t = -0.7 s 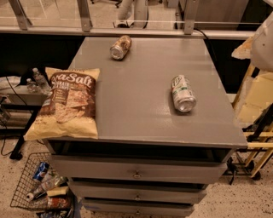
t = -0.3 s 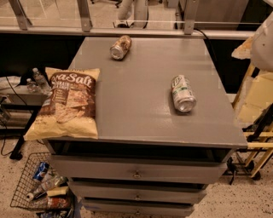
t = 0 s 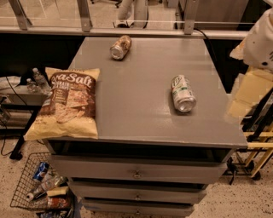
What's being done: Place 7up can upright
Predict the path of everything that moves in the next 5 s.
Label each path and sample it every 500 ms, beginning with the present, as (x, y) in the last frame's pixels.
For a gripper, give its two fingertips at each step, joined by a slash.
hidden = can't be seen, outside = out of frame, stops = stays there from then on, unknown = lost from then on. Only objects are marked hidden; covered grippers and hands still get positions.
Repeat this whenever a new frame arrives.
white and green 7up can: (183, 93) (183, 93) (183, 93) (183, 93) (183, 93) (183, 93) (183, 93) (182, 93) (179, 94) (177, 93) (179, 90)
robot gripper with yellow fingers: (229, 120)/(231, 55) (211, 113)/(226, 57) (198, 102)/(224, 59) (185, 94)/(221, 65) (166, 94)/(214, 77) (161, 92)/(218, 86) (153, 90)/(209, 85) (147, 91)/(196, 85) (154, 94)/(187, 86) (160, 93)/(183, 85) (161, 88)/(181, 79)

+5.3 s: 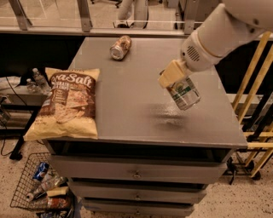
white and green 7up can: (180, 88) (168, 72) (162, 62) (162, 64) (160, 70) (158, 76) (158, 80) (158, 81) (157, 81) (157, 83) (157, 85)
robot gripper with yellow fingers: (161, 84)/(179, 75) (153, 66)/(167, 56) (147, 57)/(161, 46) (149, 59)/(162, 48) (148, 66)/(160, 53) (148, 74)/(160, 60) (148, 78)/(160, 64) (148, 80)/(160, 66) (146, 80)/(159, 66) (144, 84)/(160, 63) (142, 89)/(165, 58)

